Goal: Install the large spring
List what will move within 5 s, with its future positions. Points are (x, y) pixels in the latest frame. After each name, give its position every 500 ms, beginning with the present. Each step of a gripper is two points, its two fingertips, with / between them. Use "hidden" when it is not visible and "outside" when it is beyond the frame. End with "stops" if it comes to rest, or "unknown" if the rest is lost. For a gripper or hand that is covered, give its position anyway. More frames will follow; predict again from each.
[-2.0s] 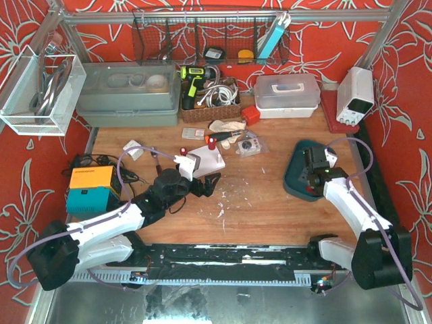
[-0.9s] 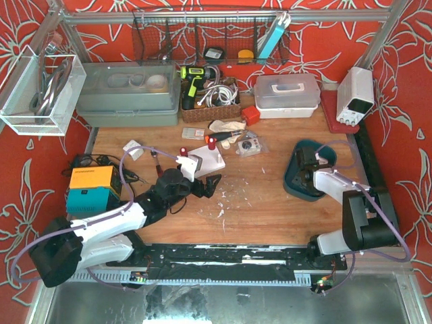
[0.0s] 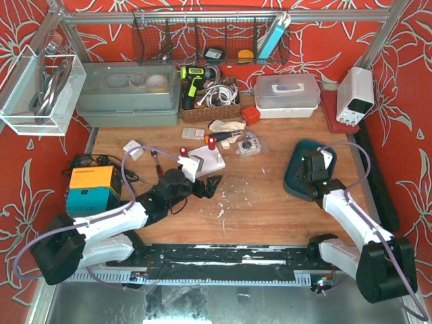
large red spring: hidden (279, 156) (243, 171) (234, 177) (232, 178) (230, 178) (228, 175) (215, 160) hidden hidden hidden
robot's left gripper: (200, 166)/(221, 177) (197, 166)/(218, 174) (202, 169)/(216, 173) (223, 170)/(231, 174) (227, 178)/(235, 181) (230, 179)/(234, 181) (228, 176)/(232, 178) (210, 157)/(217, 159) (212, 150)/(219, 152) (216, 149)/(223, 151) (215, 153)/(222, 155)
robot's right gripper: (304, 168)/(311, 172) (275, 155)/(283, 155) (238, 174)/(245, 169) (227, 181)/(233, 174) (226, 183)/(232, 176) (226, 183)/(232, 176) (223, 190)/(235, 174) (232, 182)/(253, 165) (243, 176)/(267, 163) stops

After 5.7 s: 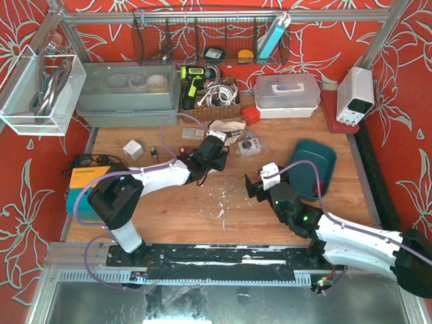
large red spring: (319, 188) (319, 188) hidden (318, 188) (318, 189) (316, 189) hidden hidden hidden hidden (245, 164)
robot's left gripper: (213, 150)/(226, 154) (197, 151)/(220, 158) (189, 160)/(212, 169) (192, 160)/(214, 169) (193, 160)/(215, 170) (194, 161)/(215, 171) (194, 161)/(215, 171) (194, 161)/(215, 171) (193, 160)/(215, 170) (193, 162)/(214, 170) (204, 163)/(218, 168)
robot's right gripper: (246, 175)/(271, 164) (267, 156)/(294, 156) (301, 165)/(322, 172) (312, 176)/(323, 181) (310, 182)/(322, 187) (308, 183)/(319, 188) (308, 182)/(315, 185) (307, 177)/(315, 180) (300, 161)/(308, 163) (273, 157)/(282, 155) (240, 170)/(247, 165)

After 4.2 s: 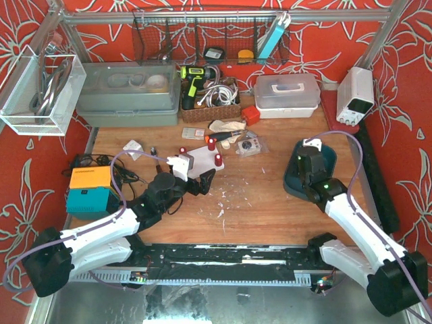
large red spring: hidden (248, 161) (238, 170) (228, 179) (226, 179) (224, 180) (204, 166) hidden hidden hidden hidden
robot's left gripper: (192, 161)/(214, 170) (195, 161)/(217, 167) (208, 165)/(221, 170) (222, 172)/(232, 177) (225, 176)/(231, 179) (221, 175)/(226, 177) (200, 163)/(207, 165) (183, 158)/(190, 159) (184, 159)/(191, 160) (184, 163)/(191, 164) (183, 164)/(194, 165)
robot's right gripper: (296, 156)/(305, 157) (259, 161)/(267, 158) (231, 178)/(237, 172) (223, 183)/(229, 176) (223, 183)/(229, 175) (222, 184)/(233, 171) (231, 174)/(254, 159) (239, 170)/(264, 158) stops

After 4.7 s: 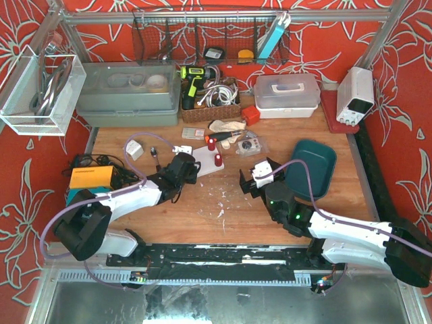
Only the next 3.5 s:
robot's left gripper: (184, 164)/(192, 165) (181, 159)/(196, 160) (171, 140)/(197, 145) (147, 155)/(172, 158) (145, 158)/(170, 161) (143, 156)/(168, 157) stops
robot's right gripper: (241, 170)/(266, 158) (245, 167)/(271, 157) (296, 140)/(324, 145) (302, 149)/(329, 151) (299, 149)/(325, 149) (297, 157)/(322, 156) stops

